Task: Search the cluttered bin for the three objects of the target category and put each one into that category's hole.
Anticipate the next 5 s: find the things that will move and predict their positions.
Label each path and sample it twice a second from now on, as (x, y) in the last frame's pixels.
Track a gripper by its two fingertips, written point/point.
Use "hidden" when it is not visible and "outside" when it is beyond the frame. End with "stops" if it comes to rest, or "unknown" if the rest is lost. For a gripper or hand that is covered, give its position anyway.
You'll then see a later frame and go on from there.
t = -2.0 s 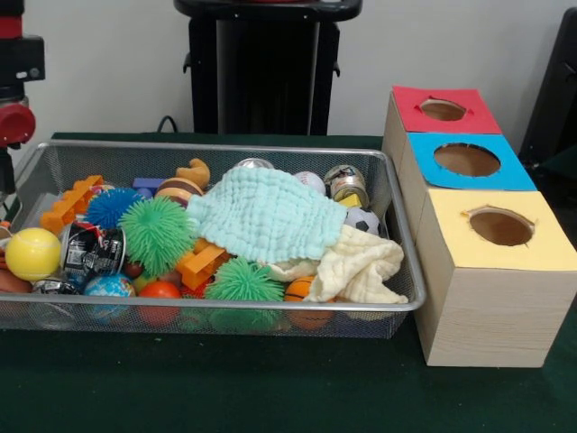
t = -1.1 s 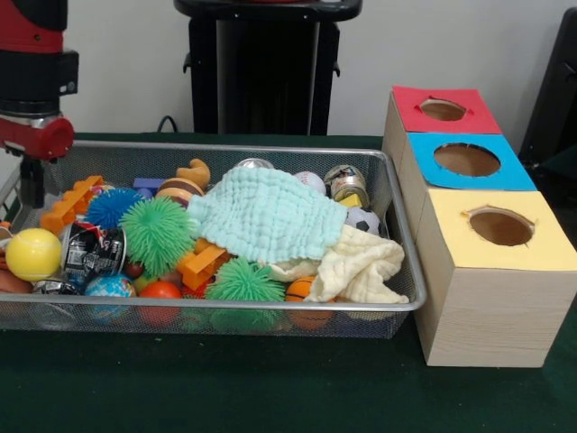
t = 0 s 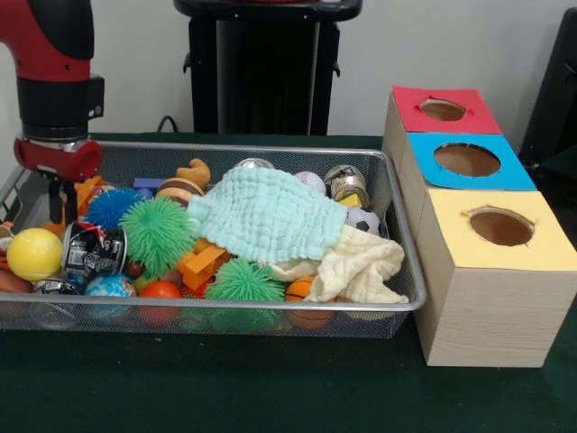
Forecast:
long orange building block: (72, 207) (71, 206) (71, 206) (70, 207) (70, 207) (70, 206) (61, 194) (60, 187) (74, 178) (91, 170) (96, 187)
gripper: (57, 222)/(57, 222) (62, 226)/(38, 219) (52, 222)/(28, 214) (56, 225)/(34, 217) (62, 238)/(42, 231) (58, 240)/(41, 233) (55, 227)/(39, 220) (42, 194)/(28, 187) (40, 189)/(30, 182) (47, 176)/(47, 176) (64, 169)/(64, 168)

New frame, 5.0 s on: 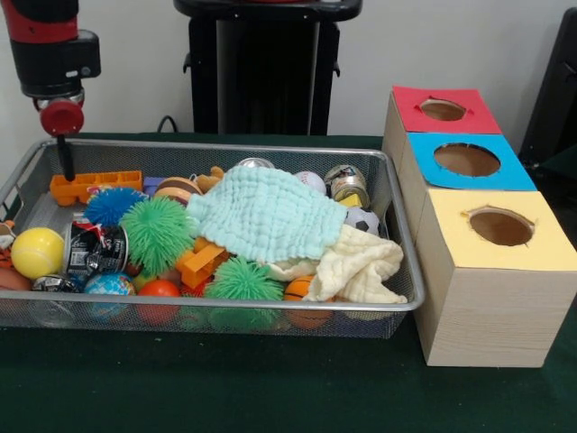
long orange building block: (96, 187) (96, 187) (96, 187) (94, 187) (89, 189) stops
gripper: (66, 174)/(62, 166) (81, 158)/(73, 146) (71, 145)/(63, 133) (74, 173)/(66, 161) (70, 193)/(62, 181) (69, 200)/(58, 189) (66, 202)/(54, 190) (64, 167)/(52, 153) (43, 158)/(31, 143) (18, 180)/(6, 166) (27, 200)/(14, 187)

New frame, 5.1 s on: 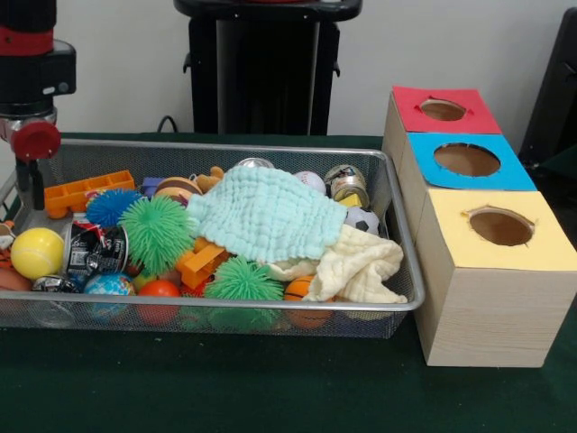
yellow tennis ball: (38, 253) (39, 251) (42, 248) (44, 249) (47, 247) (49, 246) (40, 251) (27, 257) (33, 255) stops
gripper: (29, 202)/(16, 189) (45, 222)/(32, 209) (54, 248)/(41, 235) (50, 254)/(38, 241) (44, 252)/(44, 252) (48, 251)/(48, 251) (51, 243)/(51, 243) (36, 229)/(36, 229) (23, 221)/(23, 221) (7, 210)/(7, 210) (14, 233)/(14, 233)

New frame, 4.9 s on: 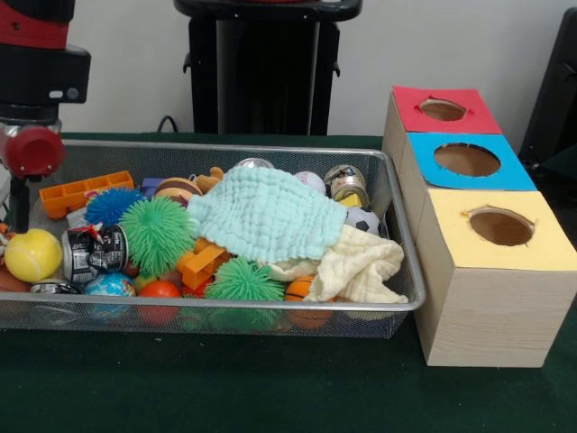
yellow tennis ball: (33, 255) (35, 257) (34, 259) (35, 257) (41, 243) (67, 222) (84, 210) (93, 199) (78, 208) (60, 223) (60, 223)
crushed black can: (95, 253) (95, 253) (95, 253) (95, 253) (94, 250) (66, 258) stops
blue spiky ball: (115, 210) (115, 210) (115, 210) (115, 210) (118, 207) (125, 204) (130, 201) (135, 200) (128, 202) stops
striped tiger plush toy: (0, 249) (0, 250) (0, 250) (0, 250) (2, 246) (13, 234) stops
gripper: (12, 229)/(12, 229) (7, 284)/(7, 284) outside outside (7, 273)/(7, 273) (32, 246)/(32, 246) (50, 232)/(50, 232) (75, 214)/(75, 214) (68, 222)/(68, 222) (23, 235)/(23, 235) (2, 234)/(2, 234)

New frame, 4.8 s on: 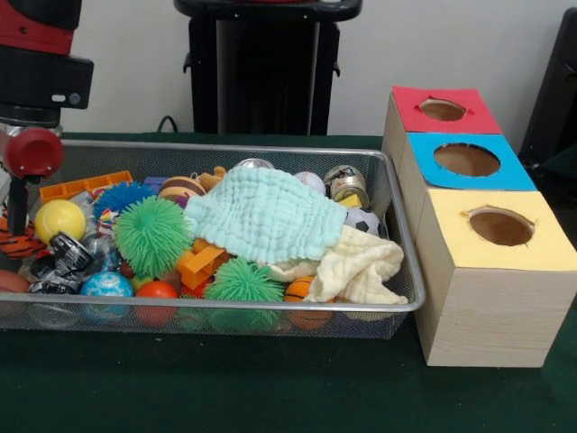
green spiky ball: (153, 235) (153, 235) (154, 235) (154, 235) (167, 231) (180, 223) (172, 228) stops
gripper: (9, 233)/(9, 233) (2, 246)/(2, 246) (39, 283)/(39, 283) (41, 290)/(41, 290) (122, 258)/(122, 258) (159, 223)/(159, 223) (127, 242)/(127, 242) (55, 258)/(55, 258) outside outside outside

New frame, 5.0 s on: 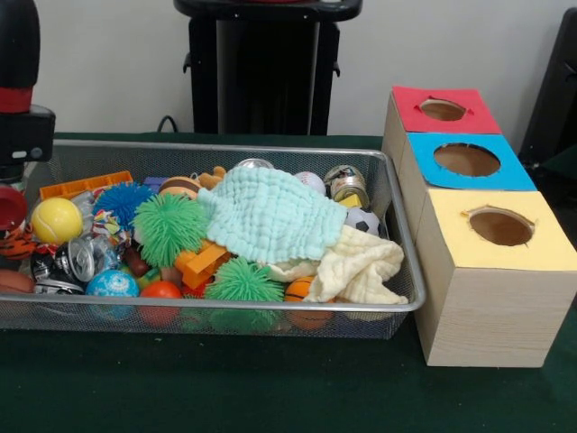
yellow tennis ball: (57, 222) (57, 222) (57, 222) (57, 222) (59, 226) (63, 229) (68, 220) (70, 208) (65, 226) (64, 233) (64, 233)
crushed black can: (63, 262) (63, 262) (63, 262) (67, 263) (72, 264) (75, 264) (75, 264) (72, 266) stops
striped tiger plush toy: (13, 236) (13, 236) (13, 236) (10, 237) (9, 245) (10, 253) stops
gripper: outside outside outside (19, 250)/(19, 250) (36, 269)/(36, 269) (39, 286)/(39, 286) (45, 262)/(45, 262) (66, 237)/(66, 237) (88, 232)/(88, 232) (88, 229)/(88, 229) (108, 227)/(105, 225)

